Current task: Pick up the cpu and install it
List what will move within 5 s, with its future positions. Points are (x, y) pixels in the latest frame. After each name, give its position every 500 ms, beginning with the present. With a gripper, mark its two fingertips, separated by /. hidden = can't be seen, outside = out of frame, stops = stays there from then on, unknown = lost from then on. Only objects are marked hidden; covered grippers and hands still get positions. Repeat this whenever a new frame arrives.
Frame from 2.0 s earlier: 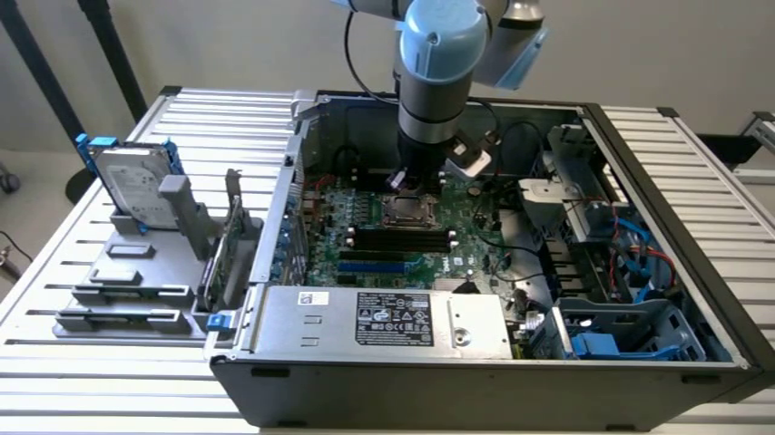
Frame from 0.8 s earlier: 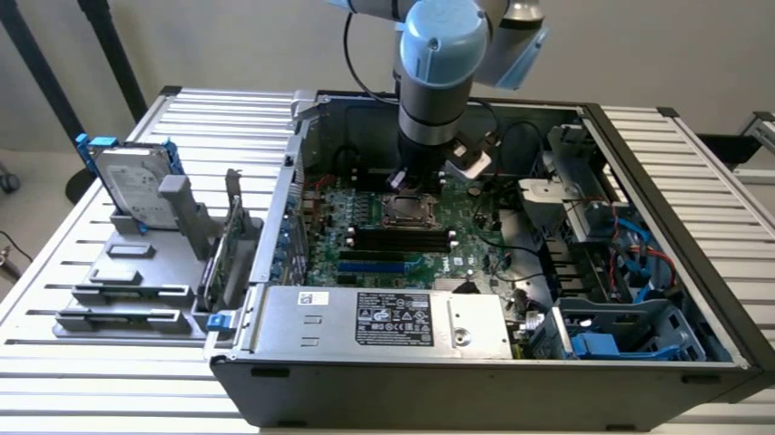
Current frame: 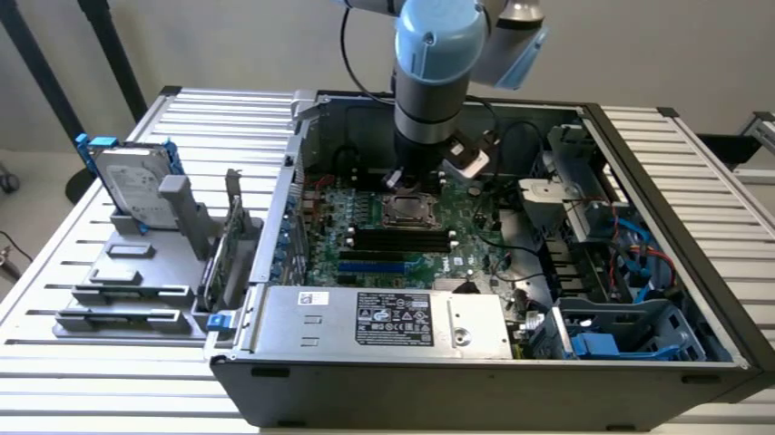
gripper: (414, 192)/(415, 192) (411, 191)/(411, 191) (406, 190)/(407, 190) (401, 189)/(401, 188) (398, 189)/(398, 189) (396, 191)/(396, 191) (391, 194)/(391, 193) (387, 197)/(388, 197) (387, 203)/(388, 202) (387, 206)/(387, 205) (387, 210)/(387, 210)

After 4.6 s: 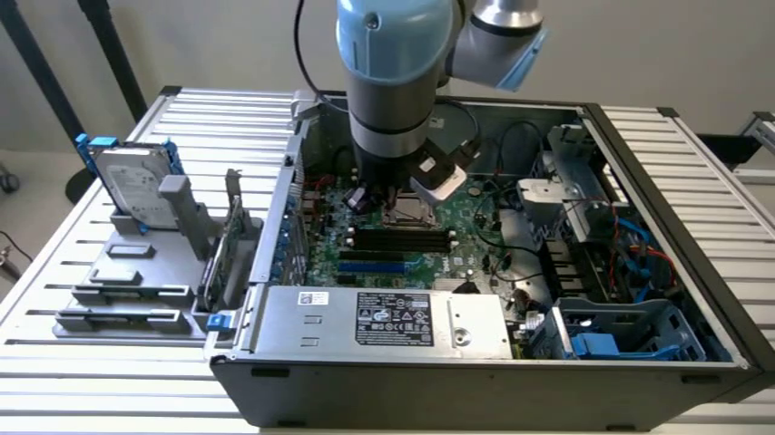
gripper: (387, 207)/(387, 206) (387, 210)/(387, 210) (385, 211)/(386, 211) (383, 212)/(383, 212) (383, 215)/(383, 215) (382, 218)/(382, 218) (381, 220)/(381, 220) stops

